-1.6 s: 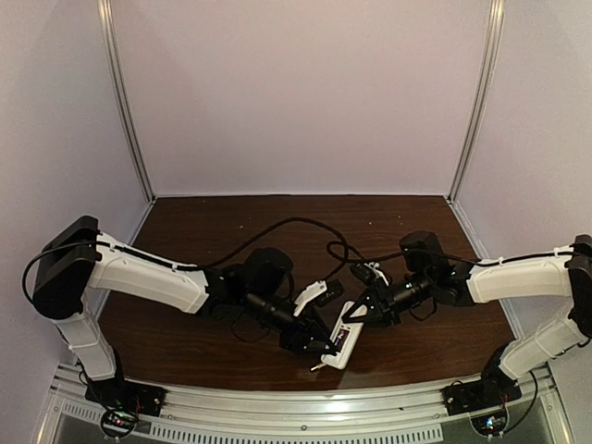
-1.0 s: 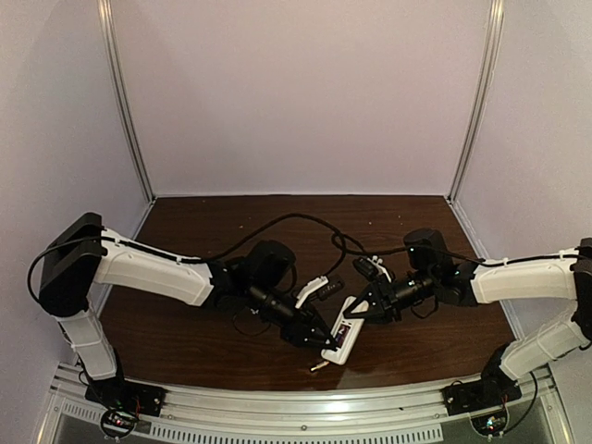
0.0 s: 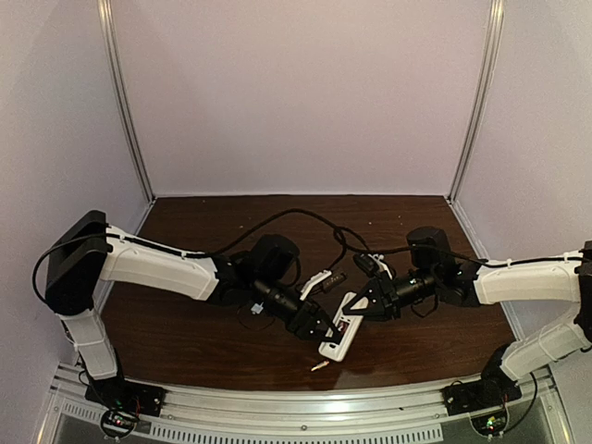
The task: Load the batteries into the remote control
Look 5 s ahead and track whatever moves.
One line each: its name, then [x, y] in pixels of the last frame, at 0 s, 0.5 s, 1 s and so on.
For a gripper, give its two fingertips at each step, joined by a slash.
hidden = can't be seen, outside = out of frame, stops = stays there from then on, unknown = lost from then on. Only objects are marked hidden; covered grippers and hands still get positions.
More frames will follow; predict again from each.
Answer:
white remote control: [343, 327] [343, 321] [342, 316] [346, 312] [362, 291] [387, 279] [394, 281] [398, 283] [400, 283] [397, 287] [387, 284]
purple and orange battery: [339, 330] [339, 325] [339, 321] [341, 317] [355, 297] [379, 283] [386, 285] [389, 288] [392, 288] [390, 292] [378, 288]
robot's left gripper: [335, 334]/[340, 340] [335, 324]/[340, 333] [333, 317]/[338, 330] [325, 318]/[328, 333] [293, 279]/[306, 307] [303, 337]/[312, 362] [309, 346]/[316, 367] [323, 351]/[328, 365] [324, 360]/[328, 369] [318, 359]/[319, 362] [330, 297]/[332, 300]
robot's right gripper: [343, 312]/[345, 315] [343, 306]/[344, 309] [343, 302]/[344, 304] [344, 301]/[345, 303] [365, 275]/[365, 277] [393, 267]/[393, 268] [403, 266]/[402, 266] [403, 271]/[404, 271] [404, 272]/[406, 272] [400, 276]/[402, 277] [393, 271]/[395, 273]

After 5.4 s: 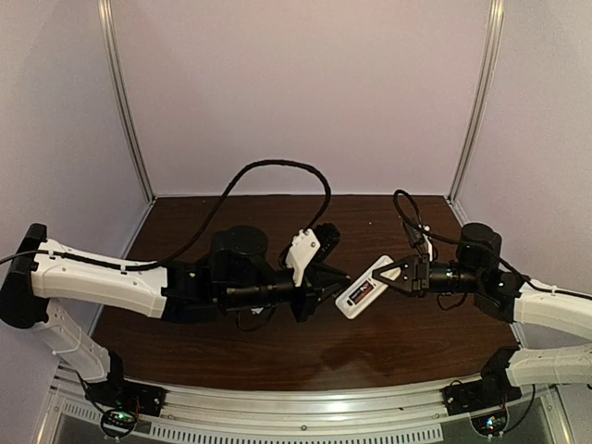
white remote control: [367, 287] [359, 285] [357, 285] [356, 287] [355, 287] [354, 286] [352, 288] stops
purple and orange battery: [359, 291] hidden hidden [349, 290] [347, 291] [345, 291] [345, 290] hidden [342, 296] stops
robot's left gripper: [346, 277]/[348, 280] [357, 281]/[359, 284] [359, 281]/[361, 284] [352, 281]/[360, 295] [330, 258]/[355, 289] [318, 271]/[343, 284] [328, 291]/[351, 300] [334, 289]/[356, 294] [337, 290]/[356, 293] [339, 292]/[356, 293] [345, 294]/[358, 294]
robot's right gripper: [374, 274]/[374, 276] [361, 274]/[362, 277] [361, 271]/[361, 274] [361, 274]/[361, 276] [360, 278]/[361, 280] [358, 272]/[359, 274] [357, 275]/[359, 277] stops

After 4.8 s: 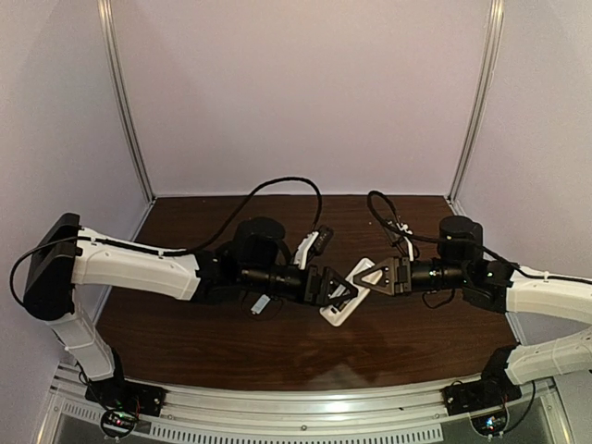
robot's left gripper: [341, 292]/[356, 293] [347, 297]/[359, 298] [346, 305]/[356, 307] [344, 295]/[357, 298] [343, 290]/[356, 290] [343, 286]/[355, 285] [345, 286]/[354, 286] [343, 287]/[352, 290] [343, 284]/[351, 288] [340, 282]/[349, 289] [344, 276]/[356, 283]
robot's right gripper: [354, 280]/[356, 281] [355, 278]/[356, 279] [357, 272]/[358, 273] [357, 272]/[358, 272] [356, 273]/[357, 273] [355, 274]/[356, 274] [355, 274]/[357, 275] [357, 272]/[359, 273] stops

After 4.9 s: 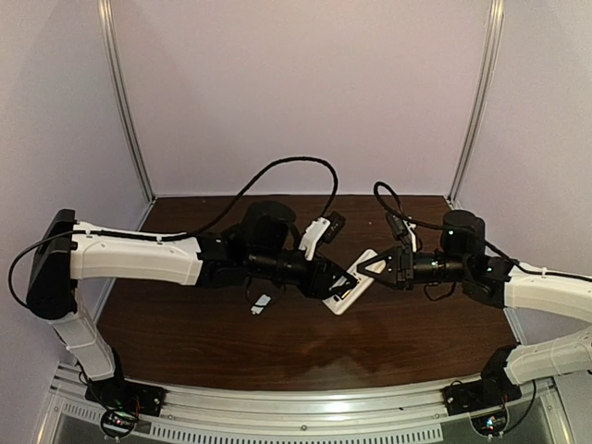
white remote control: [353, 282] [357, 277] [359, 272] [355, 272] [351, 285] [337, 291] [331, 295] [313, 314] [305, 327] stops
gold and black battery: [348, 290] [352, 285] [355, 280] [349, 279] [346, 290] [334, 295] hidden hidden hidden hidden [302, 329]
purple and orange battery: [345, 287] [348, 281] [351, 276] [346, 276] [343, 288] [331, 293] hidden hidden hidden hidden [300, 327]
robot's left gripper: [343, 276]/[355, 284] [338, 275]/[354, 286] [278, 274]/[300, 286] [240, 311]/[264, 322] [283, 278]/[306, 303] [317, 284]/[339, 308] [330, 285]/[343, 299] [310, 307]/[322, 320] [302, 319]/[313, 333] [303, 313]/[319, 335] [249, 298]/[262, 306]
robot's right gripper: [357, 268]/[358, 270] [357, 272]/[359, 274] [365, 261]/[366, 262] [359, 258]/[361, 260] [355, 273]/[357, 275] [341, 278]/[343, 281] [336, 280]/[339, 283] [354, 260]/[362, 270] [372, 254]/[381, 264] [373, 258]/[382, 267] [373, 260]/[381, 267]

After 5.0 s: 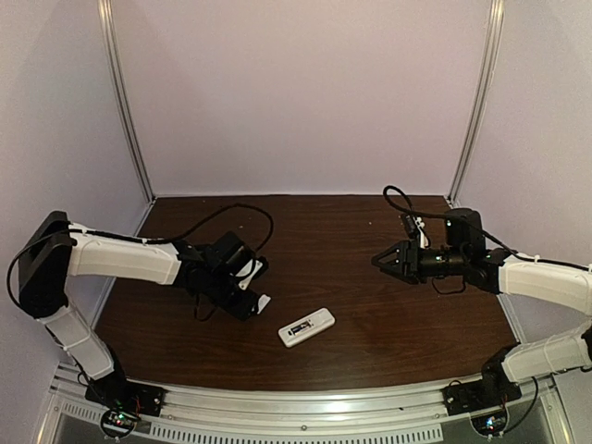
white battery cover: [261, 304] [261, 304] [264, 303] [273, 295] [291, 289] [303, 315] [308, 345] [311, 348] [311, 349] [312, 332] [313, 306]
robot's left gripper: [245, 304]/[257, 312] [251, 311]/[259, 315] [255, 310]/[259, 313] [259, 307]/[262, 309] [284, 294]/[285, 295] [289, 323]/[288, 325] [291, 350]/[289, 351] [295, 355]/[293, 356] [296, 355]/[294, 356] [285, 280]/[279, 307] [256, 268]/[269, 303]
robot's right gripper: [373, 260]/[381, 267] [373, 261]/[381, 268] [373, 261]/[380, 268] [373, 262]/[380, 269] [359, 270]/[364, 268] [360, 286]/[359, 266] [332, 347]/[325, 319] [323, 351]/[320, 335] [319, 345]/[319, 344] [322, 329]/[322, 328] [317, 306]/[317, 306]

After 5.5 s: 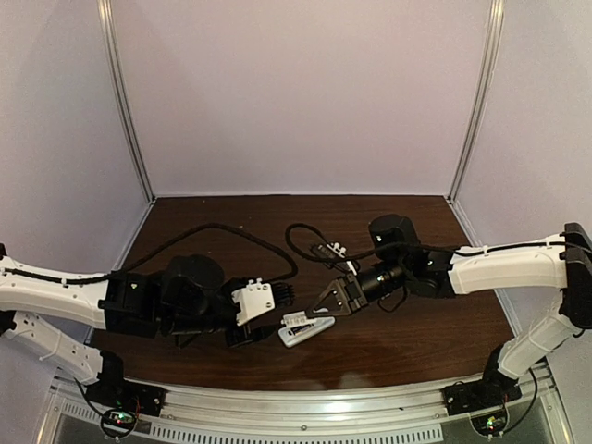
robot's left gripper: [276, 295]/[283, 325] [289, 305]/[292, 325] [292, 314]/[294, 325] [289, 318]/[294, 325] [292, 331]/[296, 337] [292, 326]/[297, 333] [293, 325]/[298, 332] [293, 326]/[298, 333] [291, 325]/[300, 337] [281, 302]/[294, 316] [281, 309]/[294, 323]
robot's right gripper: [307, 313]/[307, 313] [306, 308]/[306, 308] [316, 289]/[319, 293] [346, 274]/[352, 278] [351, 279]/[357, 282] [351, 283]/[357, 286] stops

